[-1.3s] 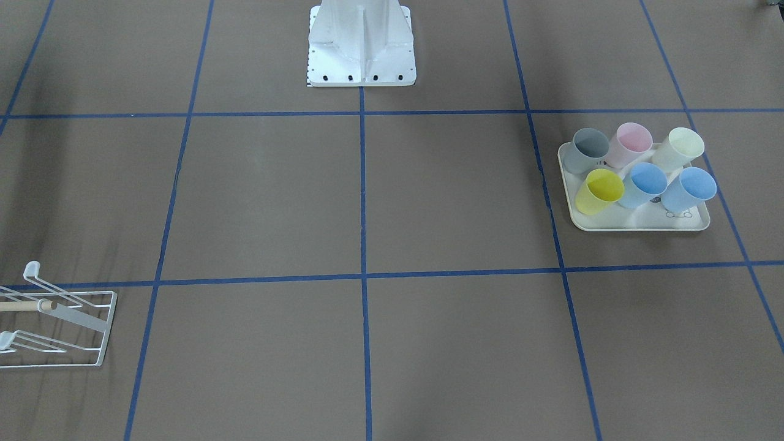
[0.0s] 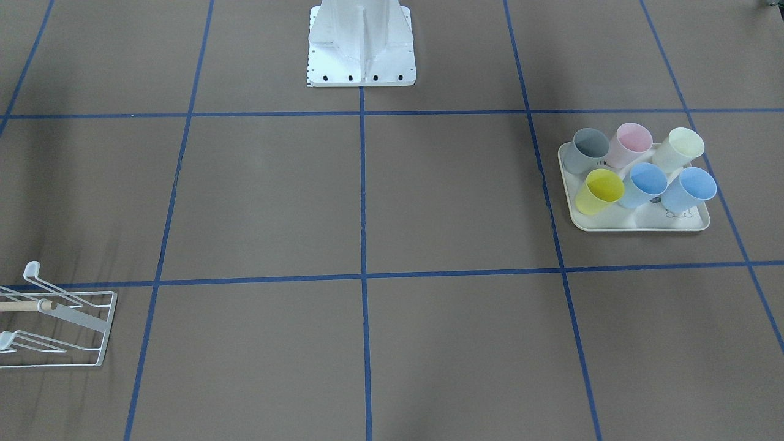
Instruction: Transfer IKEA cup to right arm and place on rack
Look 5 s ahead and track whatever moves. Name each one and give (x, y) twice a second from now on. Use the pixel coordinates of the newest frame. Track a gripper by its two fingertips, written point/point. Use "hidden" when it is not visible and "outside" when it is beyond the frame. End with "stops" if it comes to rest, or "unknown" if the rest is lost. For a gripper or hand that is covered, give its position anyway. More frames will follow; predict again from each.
light blue cup: (688, 190) (688, 190) (688, 190) (688, 190) (688, 190) (688, 190) (688, 190) (688, 190) (688, 190) (692, 190) (704, 189)
robot's left gripper: outside outside outside outside/(783, 146) outside/(742, 163) (762, 183)/(720, 179) (743, 196)/(712, 192) (733, 194)/(706, 190) (725, 193)/(704, 188) (714, 191)/(703, 188) (709, 190)/(708, 189)
robot's right gripper: outside outside outside (42, 157)/outside (93, 163)/(36, 178) stops

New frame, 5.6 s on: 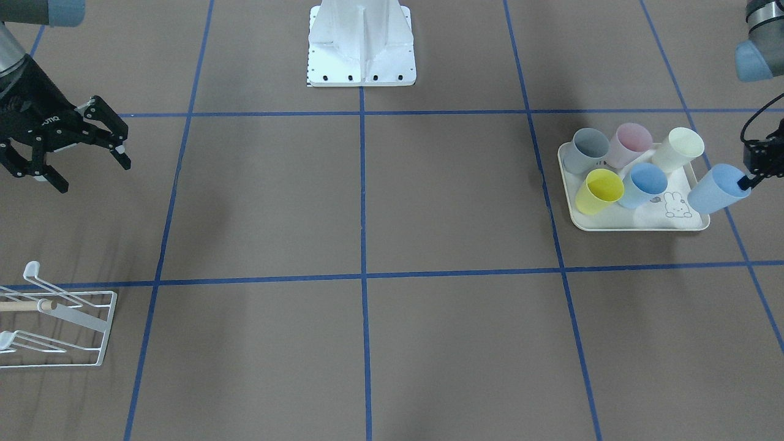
light blue cup: (718, 189) (758, 202) (744, 179) (679, 142) (601, 105) (532, 93) (464, 80) (414, 72) (409, 74) (404, 77) (400, 78)
robot's left gripper: (743, 188)/(742, 188) outside (781, 177)/(781, 177) (719, 127)/(719, 127) (623, 101)/(623, 101) (503, 80)/(503, 80) (452, 72)/(451, 71) (447, 75)/(447, 74) (444, 78)/(444, 77) (433, 81)/(433, 81) (432, 82)/(431, 81)
robot's right gripper: (128, 167)/(70, 189) (169, 168)/(110, 196) (201, 200)/(144, 235) (248, 191)/(198, 230) (335, 140)/(300, 183) (368, 115)/(341, 156) (379, 104)/(358, 142) (382, 90)/(363, 126) (383, 84)/(364, 120) (383, 76)/(365, 110) (382, 75)/(364, 108)

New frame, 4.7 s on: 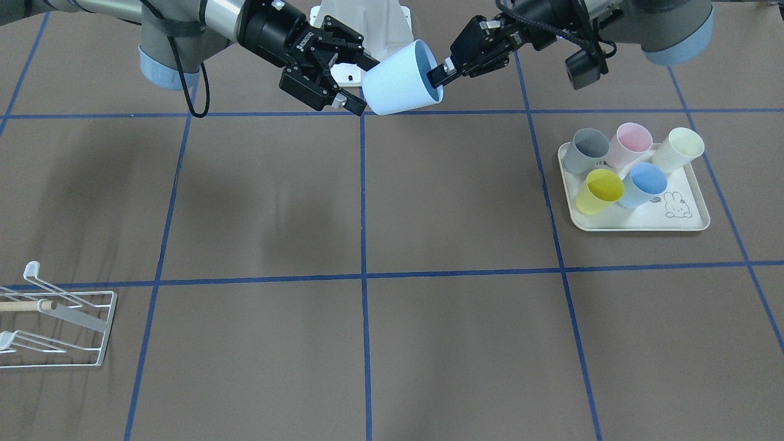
light blue cup: (402, 78) (399, 78) (396, 77) (392, 78) (388, 79) (387, 80) (386, 80) (385, 84) (371, 102) (320, 148) (241, 192)
robot's left gripper: (432, 82)/(432, 81) (431, 82)/(431, 81) (428, 80)/(427, 79) (424, 80)/(423, 80) (420, 82)/(419, 81) (418, 83)/(418, 83) (417, 85)/(417, 84) (423, 87)/(411, 78) (451, 91)/(427, 69) (531, 139)/(507, 122) (611, 170)/(578, 158)
robot's right gripper: (383, 74)/(365, 108) (382, 76)/(365, 108) (381, 78)/(365, 107) (380, 78)/(365, 107) (380, 79)/(365, 107) (381, 83)/(367, 108) (381, 88)/(369, 110) (380, 91)/(367, 113) (371, 105)/(356, 128) (324, 139)/(300, 163) (253, 187)/(223, 210)

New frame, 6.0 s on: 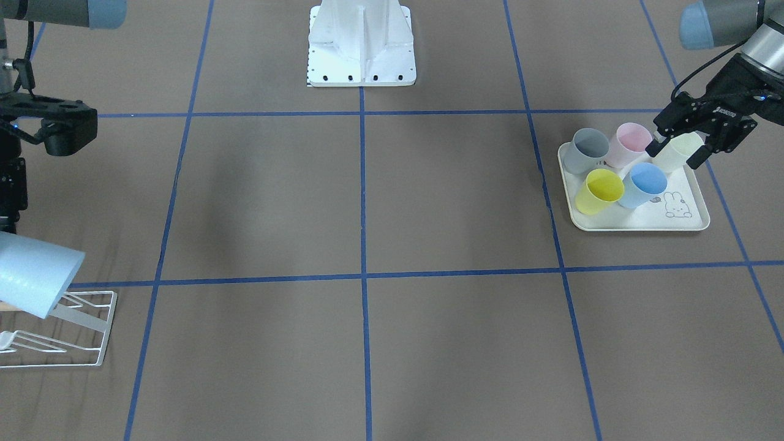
robot's right gripper: (14, 255)/outside outside outside outside outside outside outside outside outside outside outside

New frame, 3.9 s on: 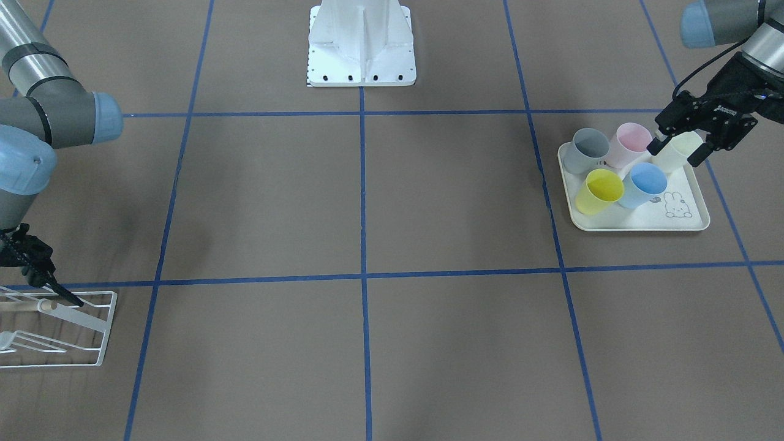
robot's left gripper: (690, 164)/(652, 153) (690, 164)/(652, 153) (690, 164)/(652, 153) (690, 164)/(652, 153) (690, 164)/(652, 152) (692, 156)/(654, 145) (706, 148)/(666, 136) (737, 144)/(693, 137) (751, 153)/(708, 148) (751, 151)/(710, 146) (738, 147)/(699, 140)
robot's right gripper: outside outside outside outside outside outside (82, 235)/(35, 271) (172, 200)/(114, 230) (245, 172)/(194, 201) (261, 162)/(212, 190) (263, 161)/(215, 189)

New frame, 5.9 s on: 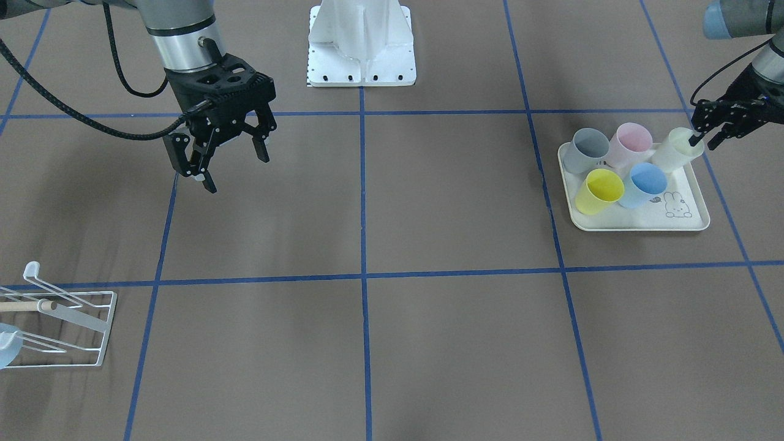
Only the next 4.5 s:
cream white cup: (677, 149) (679, 147) (689, 152) (701, 158) (686, 151) (627, 121) (569, 96) (522, 96) (475, 96) (445, 96)
robot's left gripper: (710, 148)/(692, 144) (701, 147)/(699, 146) (714, 146)/(713, 146) (742, 157)/(741, 157) (721, 151)/(721, 150) (672, 116)/(672, 116) (599, 95)/(599, 95) (519, 95)/(518, 95) (483, 98)/(483, 97) (472, 99)/(472, 98)
robot's right gripper: (262, 162)/(215, 190) (264, 161)/(217, 189) (266, 160)/(220, 188) (282, 160)/(239, 190) (318, 179)/(281, 214) (353, 168)/(324, 206) (379, 152)/(353, 189) (402, 117)/(382, 154) (407, 107)/(390, 142) (412, 102)/(397, 136)

